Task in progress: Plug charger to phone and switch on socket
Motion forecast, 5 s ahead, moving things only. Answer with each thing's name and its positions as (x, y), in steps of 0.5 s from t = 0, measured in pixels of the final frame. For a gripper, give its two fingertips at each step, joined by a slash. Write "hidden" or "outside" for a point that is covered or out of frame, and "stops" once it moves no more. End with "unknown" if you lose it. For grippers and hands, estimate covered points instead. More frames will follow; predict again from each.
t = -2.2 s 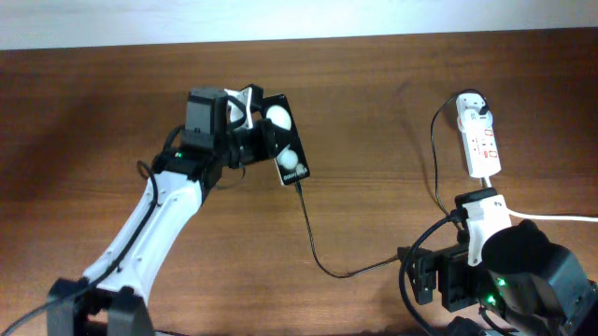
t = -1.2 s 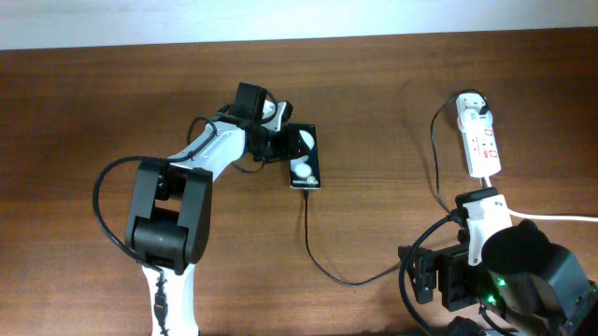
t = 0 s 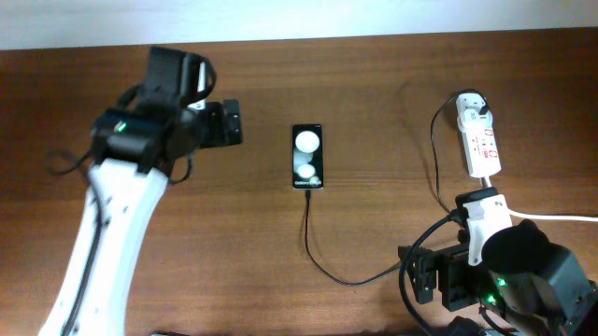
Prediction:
robot's left gripper: (187, 124)/(238, 119) (108, 243)/(175, 234) outside outside outside (106, 241)/(160, 224) (134, 215)/(181, 202) (143, 220)/(188, 206) stops
robot's right gripper: (401, 251)/(457, 234) (401, 250)/(457, 234) (401, 250)/(457, 234) (401, 250)/(457, 234) (401, 251)/(457, 234) (401, 251)/(457, 234) (401, 250)/(457, 234) (401, 250)/(457, 234) (436, 218)/(497, 216) (412, 210)/(462, 198) (403, 203)/(449, 192)

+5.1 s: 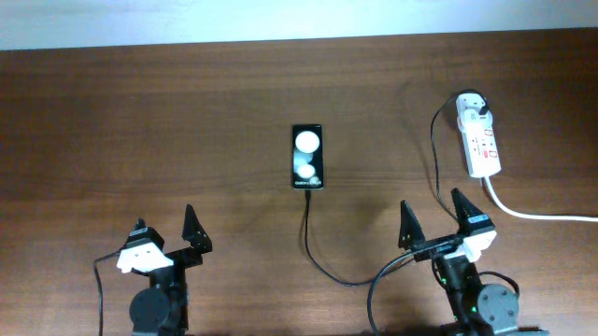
robot's right gripper: (405, 201)/(453, 189) (397, 210)/(436, 210) (458, 166)/(474, 178) (498, 141)/(498, 141) (499, 129)/(499, 129) (492, 127)/(492, 127) (489, 130)/(489, 130) (485, 132)/(485, 132) (492, 160)/(492, 160) (463, 200)/(463, 200) (458, 206)/(484, 227)

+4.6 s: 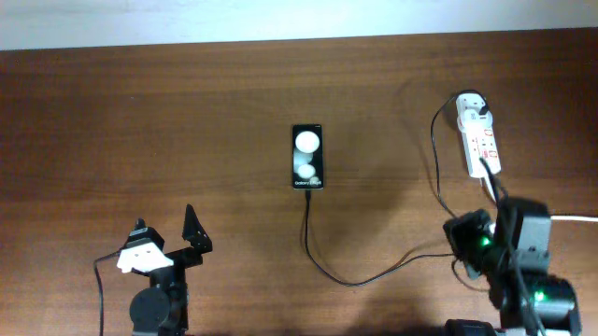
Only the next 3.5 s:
robot's left gripper: (143, 220)/(188, 207) (143, 220)/(188, 207) (143, 220)/(188, 207) (143, 220)/(188, 207) (143, 218)/(192, 209) (155, 213)/(206, 213) stops
robot's right gripper: (449, 221)/(449, 222) (449, 194)/(484, 210) (428, 197)/(469, 203) stops

